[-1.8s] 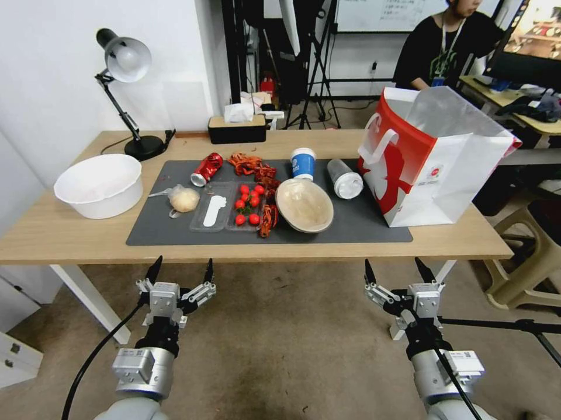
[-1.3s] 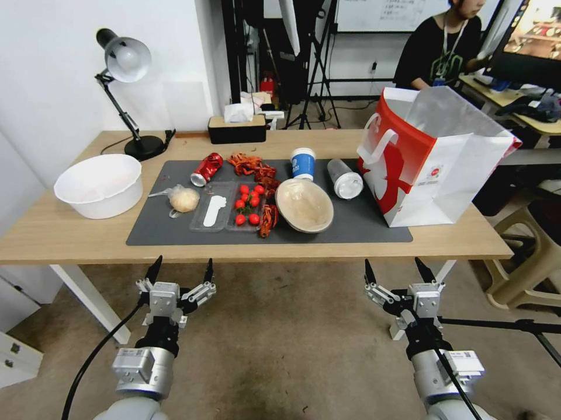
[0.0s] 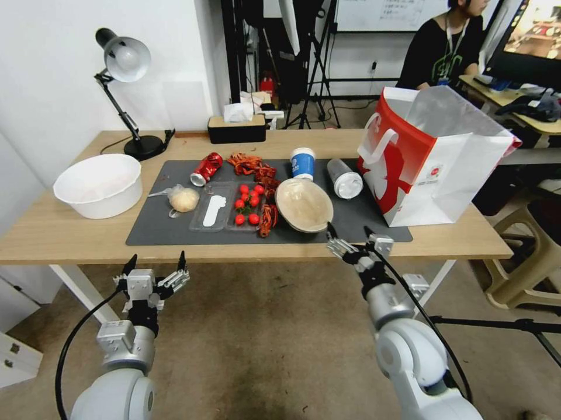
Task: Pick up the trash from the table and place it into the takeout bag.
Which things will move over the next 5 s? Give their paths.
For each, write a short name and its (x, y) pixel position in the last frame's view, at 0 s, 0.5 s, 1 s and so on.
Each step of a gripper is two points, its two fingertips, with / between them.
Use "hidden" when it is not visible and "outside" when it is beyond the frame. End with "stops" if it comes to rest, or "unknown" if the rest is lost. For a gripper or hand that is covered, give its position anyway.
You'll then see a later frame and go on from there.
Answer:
beige paper bowl: (304, 206) (304, 206) (302, 206) (304, 195) (322, 168) (378, 111) (434, 99) (467, 91) hidden hidden hidden
robot's right gripper: (370, 226)/(333, 222) (342, 226)/(312, 216) (319, 223)/(304, 215) (316, 219)/(316, 219) (342, 194)/(342, 194) (436, 100)/(436, 100) (535, 70)/(534, 70) (506, 99)/(495, 98) (509, 62)/(475, 55) (403, 141)/(365, 150) (384, 219)/(343, 228)

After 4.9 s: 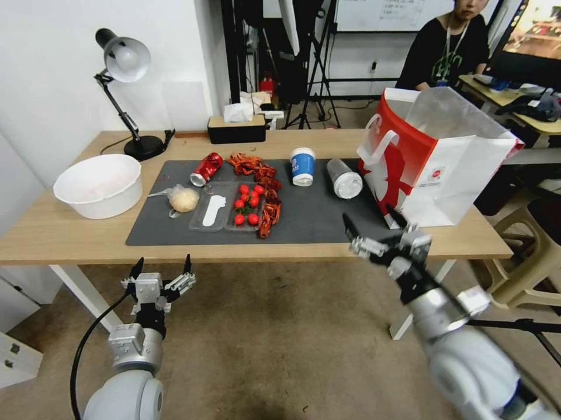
clear plastic cup with white lid: (345, 178) (345, 178) (345, 178) (345, 178) (345, 178) (345, 178) (345, 178) (342, 177) (331, 152) (387, 85) (432, 92)
robot's right gripper: (387, 207)/(345, 217) (378, 244)/(337, 252) (372, 249)/(332, 253) (368, 201)/(332, 199) (370, 183)/(335, 180) (370, 182)/(336, 179) (365, 183)/(332, 180) (361, 180)/(337, 178) (351, 161)/(325, 159) (393, 92)/(363, 85) (472, 103)/(438, 94)

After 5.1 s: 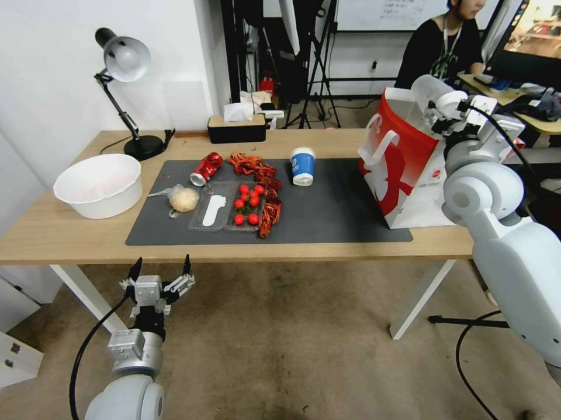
robot's right gripper: (469, 107)/(436, 99) (489, 99)/(443, 86) (426, 67)/(389, 62) (374, 142)/(334, 157) (377, 208)/(334, 220) (379, 259)/(337, 263) (379, 235)/(337, 237) (351, 189)/(316, 186) (331, 170)/(299, 167) (317, 172)/(288, 168) (307, 173)/(293, 171)

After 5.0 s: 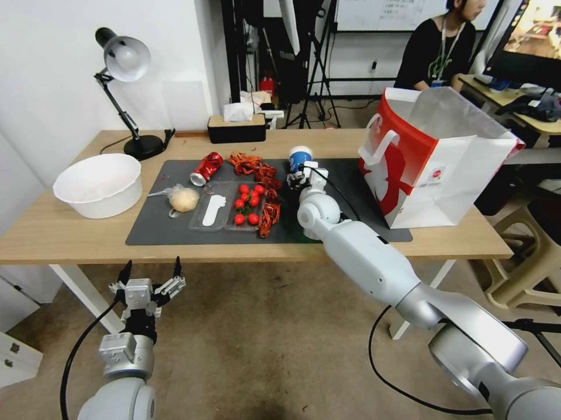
blue and white paper cup: (301, 165) (321, 123) (342, 81) hidden hidden hidden hidden hidden hidden hidden hidden
robot's left gripper: (132, 261)/(178, 257) (133, 262)/(179, 258) (134, 262)/(180, 257) (139, 261)/(184, 257) (143, 261)/(188, 258) stops
robot's right gripper: (307, 173)/(293, 171) (304, 172)/(302, 172) (314, 118)/(313, 118) (428, 55)/(427, 54) (448, 94)/(445, 93) (465, 94)/(437, 87) (450, 35)/(409, 27) (395, 127)/(351, 142) (406, 207)/(360, 215) (392, 255)/(348, 258) (391, 257)/(348, 260)

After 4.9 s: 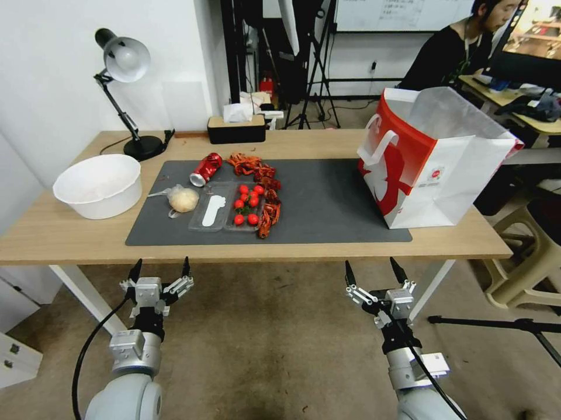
bun in a clear plastic bag: (182, 199) (182, 199) (182, 199) (183, 198) (185, 196) (192, 180) (203, 156) (264, 126) (340, 100) (397, 90) (448, 89)
robot's left gripper: (142, 260)/(187, 257) (154, 225)/(195, 228) (172, 201)/(207, 205) (168, 194)/(201, 198) (173, 194)/(198, 197) (182, 193)/(189, 194) (186, 177)/(188, 177) (252, 132)/(254, 133) (341, 104)/(343, 105) (403, 90)/(405, 91) (441, 91)/(444, 92)
robot's right gripper: (391, 257)/(348, 261) (393, 253)/(349, 256) (398, 249)/(352, 252) (405, 249)/(359, 251) (406, 247)/(360, 249) (406, 246)/(360, 248) (406, 245)/(359, 247) (407, 245)/(361, 246) (413, 241)/(366, 242) stops

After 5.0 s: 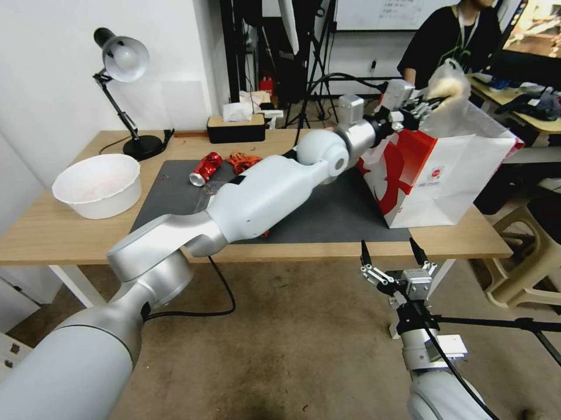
bun in a clear plastic bag: (448, 89) (452, 98) (456, 106) hidden hidden hidden hidden hidden hidden hidden hidden
robot's left gripper: (441, 91)/(444, 92) (455, 95)/(458, 96) (442, 98)/(465, 107) (425, 75)/(467, 88) (327, 54)/(365, 59) (256, 93)/(290, 98) (221, 113)/(256, 120) (167, 177)/(205, 181) (123, 232)/(167, 232) (125, 241)/(169, 241) (149, 205)/(189, 208)
robot's right gripper: (411, 238)/(365, 240) (411, 238)/(365, 240) (412, 236)/(365, 238) (413, 236)/(365, 238) (412, 235)/(365, 237) (411, 236)/(364, 238) (407, 236)/(360, 239) (399, 239)/(354, 242) stops

